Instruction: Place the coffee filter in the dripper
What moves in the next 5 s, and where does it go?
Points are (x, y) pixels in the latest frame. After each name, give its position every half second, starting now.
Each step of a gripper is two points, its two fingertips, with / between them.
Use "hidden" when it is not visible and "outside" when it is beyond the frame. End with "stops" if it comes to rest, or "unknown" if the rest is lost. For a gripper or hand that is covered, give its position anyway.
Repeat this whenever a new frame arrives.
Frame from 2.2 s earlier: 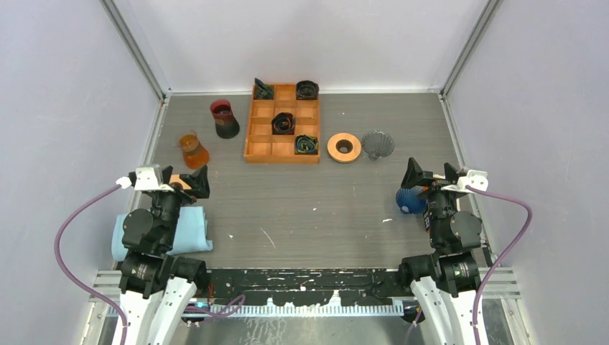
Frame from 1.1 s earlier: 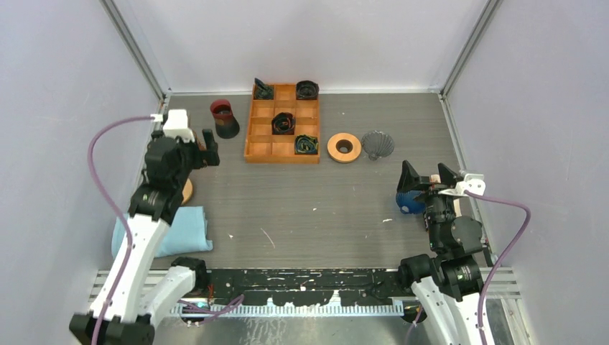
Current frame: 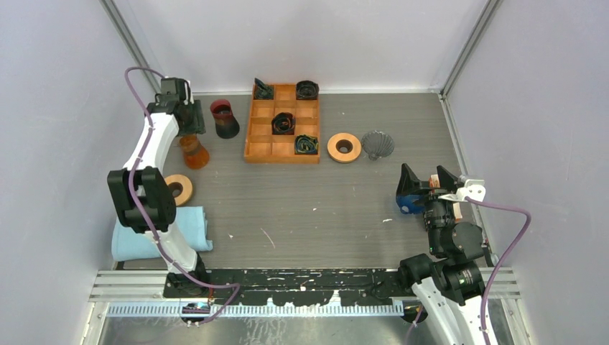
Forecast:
amber glass carafe: (194, 152) (194, 152) (197, 156) (213, 164) (246, 182) (270, 192) (281, 194) stops
robot's left gripper: (186, 134)/(201, 132) (194, 141)/(201, 140) (200, 143)/(202, 143) (215, 152)/(216, 152) (251, 173)/(253, 174) (280, 189)/(281, 190) (290, 188)/(291, 189) (289, 186)/(294, 189) (283, 173)/(299, 182) (236, 159)/(261, 164) (190, 169)/(220, 166)

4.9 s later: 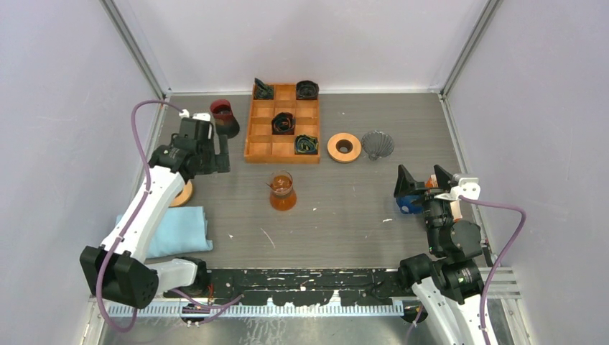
wooden ring holder: (174, 191) (174, 191) (175, 191) (176, 190) (180, 187) (184, 181) (205, 173) (239, 171) (262, 175) (274, 179) (277, 180)
robot's left gripper: (194, 168)/(224, 166) (174, 179)/(202, 171) (175, 190)/(201, 181) (180, 189)/(200, 182) (184, 187)/(195, 184) (189, 178)/(200, 175) (211, 170)/(222, 168) (251, 169)/(262, 170) (281, 178)/(291, 182) (282, 181)/(293, 185) (286, 182)/(296, 187)

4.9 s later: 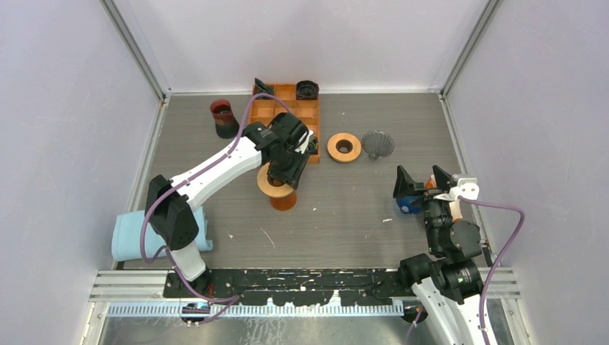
grey ribbed glass dripper: (378, 145) (378, 145) (378, 145) (378, 145) (378, 145) (378, 145) (378, 145) (377, 144) (378, 133) (358, 136) (323, 140)
robot's left gripper: (285, 183)/(296, 187) (286, 182)/(298, 187) (284, 180)/(302, 188) (264, 163)/(291, 172) (225, 158)/(254, 163) (210, 165)/(241, 167) (207, 165)/(237, 168) (206, 165)/(237, 169) (208, 166)/(238, 170) (220, 171)/(248, 170) (227, 177)/(253, 171)
robot's right gripper: (400, 164)/(433, 164) (399, 164)/(433, 164) (398, 164)/(431, 164) (391, 155)/(423, 156) (376, 148)/(408, 148) (388, 145)/(411, 152) (385, 144)/(399, 150) (386, 147)/(388, 147) (388, 137)/(389, 138) (370, 139)/(372, 139) (333, 139)/(335, 139)

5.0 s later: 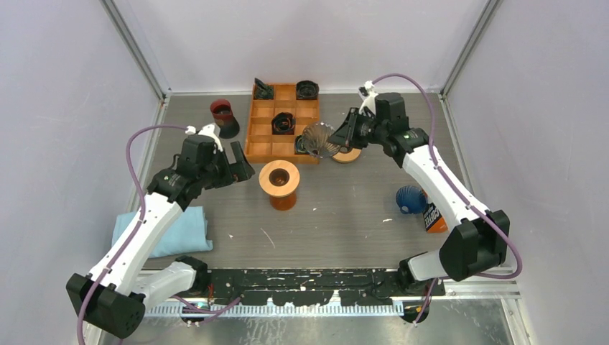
grey ribbed glass dripper: (320, 140) (289, 151) (280, 160) (278, 166) stops
robot's left gripper: (226, 178)/(253, 170) (227, 180)/(249, 167) (231, 178)/(250, 162) (239, 176)/(254, 162) (255, 172)/(265, 164) (264, 169)/(266, 168) (265, 169)/(266, 169) (265, 171)/(267, 171) (264, 175)/(268, 174) (259, 170)/(271, 167) (247, 170)/(271, 165)
robot's right gripper: (329, 140)/(331, 140) (297, 149)/(299, 149) (288, 157)/(290, 157) (287, 164)/(289, 164) (287, 164)/(289, 164) (287, 164)/(289, 164) (287, 165)/(289, 165) (287, 167)/(289, 166) (285, 166)/(287, 165) (287, 167)/(294, 165) (281, 163)/(296, 158)

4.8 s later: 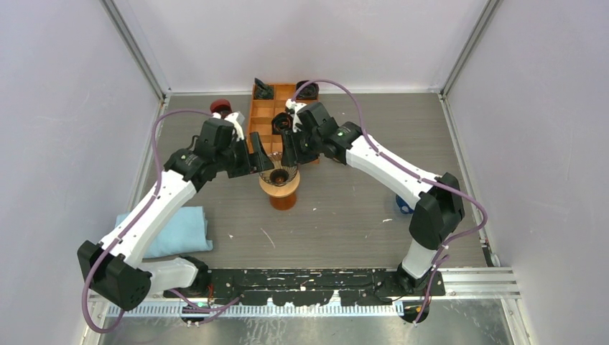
orange coffee filter box: hidden (439, 206) (439, 206) (439, 206) (439, 206) (438, 204) (436, 201) (430, 183) (423, 164) (414, 154) (414, 151)
robot's left gripper: (253, 170)/(273, 166) (232, 170)/(260, 167) (201, 161)/(233, 162) (194, 167)/(227, 169) stops
robot's right gripper: (282, 164)/(294, 160) (299, 155)/(322, 149) (358, 157)/(387, 157) (406, 165)/(433, 174) (426, 175)/(440, 182) (426, 173)/(435, 178) (425, 173)/(427, 174) (419, 157)/(420, 158) (415, 140)/(416, 140) (404, 130)/(404, 130) (407, 125)/(408, 125)

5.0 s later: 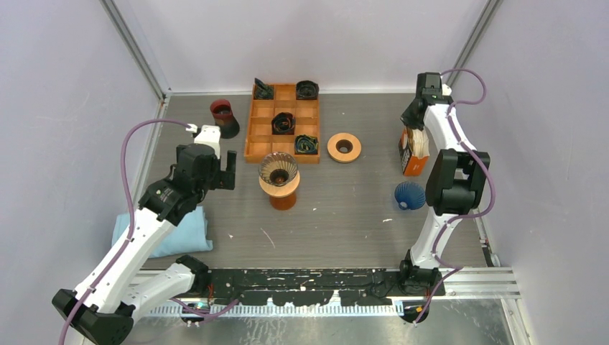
robot's right gripper: (407, 124)/(408, 125) (410, 121)/(417, 124) (419, 117)/(425, 118) (413, 122)/(417, 123) (412, 124)/(416, 125) (414, 125)/(414, 125) (416, 122)/(416, 123) (417, 115)/(418, 116) (420, 116)/(427, 118) stops

